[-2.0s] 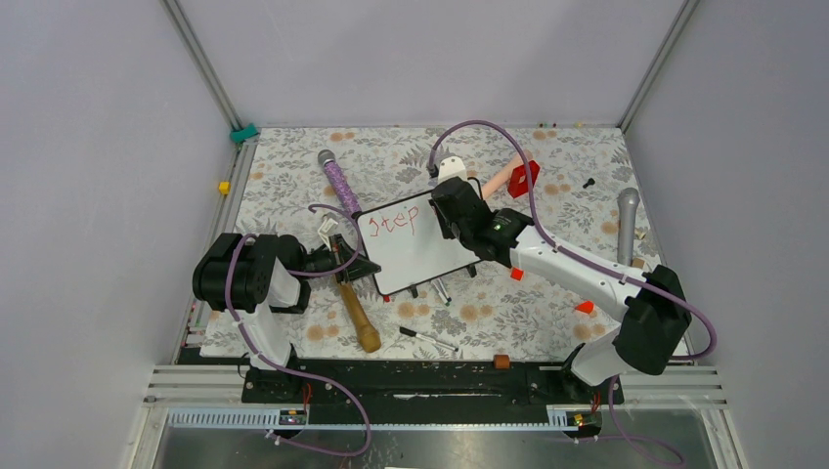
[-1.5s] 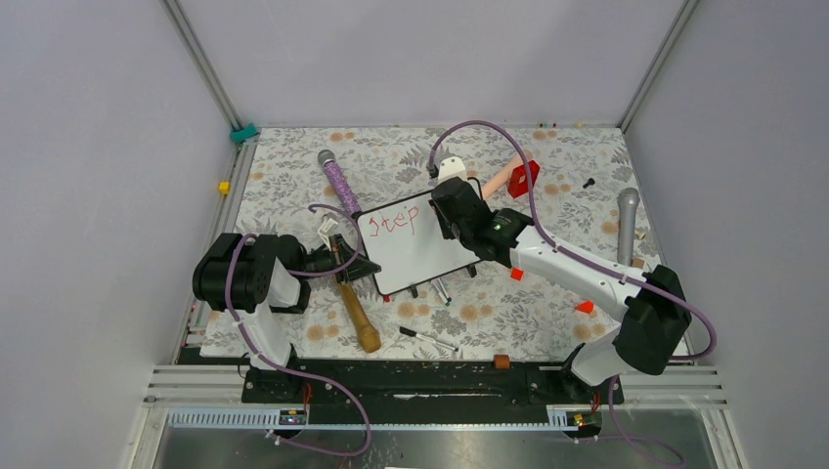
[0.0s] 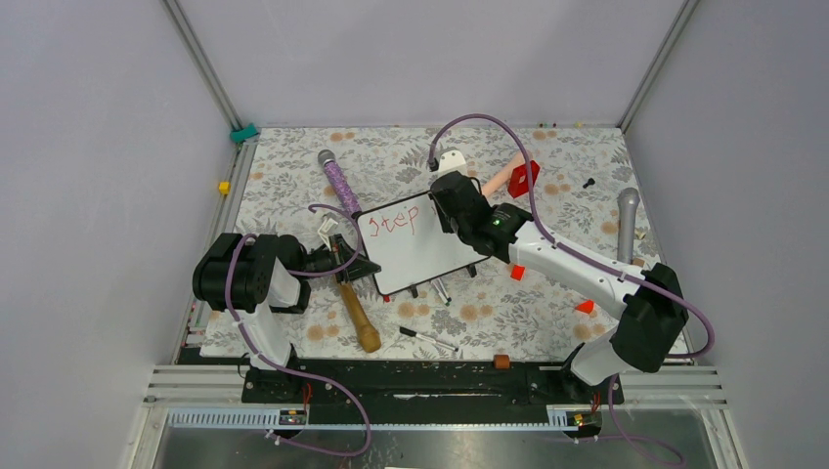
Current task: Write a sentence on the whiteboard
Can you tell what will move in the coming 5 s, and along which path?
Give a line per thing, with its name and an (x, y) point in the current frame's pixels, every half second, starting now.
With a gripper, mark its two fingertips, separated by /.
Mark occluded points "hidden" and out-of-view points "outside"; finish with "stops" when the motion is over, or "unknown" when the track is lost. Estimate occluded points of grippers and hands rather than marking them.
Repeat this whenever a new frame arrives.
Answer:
robot's right gripper: (448, 209)/(450, 208) (452, 206)/(454, 206) (454, 211)/(456, 210) (457, 215)/(459, 214) (469, 203)/(471, 202) (464, 205)/(466, 204) (460, 208)/(462, 207) (461, 204)/(463, 204) (465, 202)/(467, 201) (468, 195)/(470, 194) (462, 199)/(464, 198)

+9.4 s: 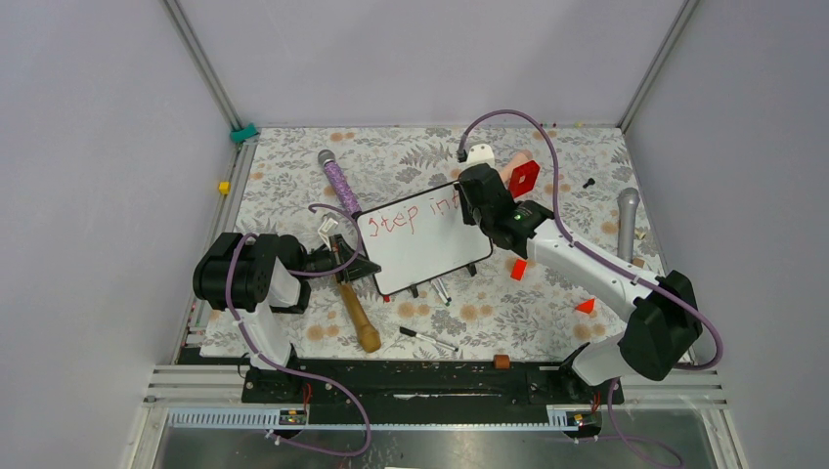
robot's left gripper: (381, 266)/(381, 267) (381, 266)/(381, 267) (381, 266)/(381, 267) (381, 266)/(381, 267) (381, 266)/(381, 267) (381, 266)/(381, 267) (374, 260)/(380, 274) (351, 256)/(365, 270) (321, 234)/(343, 245) (287, 242)/(317, 235) (264, 262)/(289, 237)
robot's right gripper: (470, 202)/(472, 202) (468, 207)/(470, 206) (472, 207)/(474, 206) (473, 204)/(475, 203) (471, 203)/(474, 202) (481, 196)/(483, 196) (489, 203)/(491, 203) (493, 206)/(495, 205) (499, 205)/(501, 205) (499, 210)/(502, 209) (502, 212)/(505, 211)

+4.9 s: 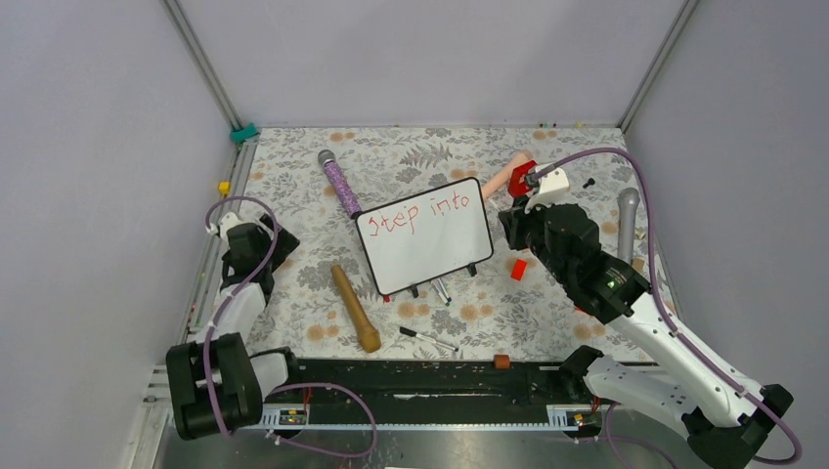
red-ink marker: (506, 216) (506, 219) (497, 224) (483, 232) (474, 237) (468, 238) (461, 241) hidden hidden hidden hidden
robot's left gripper: (265, 261)/(290, 236) (269, 266)/(291, 243) (320, 256)/(338, 244) (353, 248)/(364, 245) (349, 238)/(357, 238) (369, 242)/(377, 246) (380, 248)/(382, 249) stops
robot's right gripper: (502, 212)/(504, 211) (499, 215)/(501, 214) (494, 220)/(496, 219) (478, 230)/(480, 229) (466, 235)/(468, 234) (462, 235)/(464, 235) (451, 242)/(453, 241) (436, 250)/(438, 249) (426, 249)/(428, 248) (418, 249)/(420, 248) (418, 248)/(420, 247)

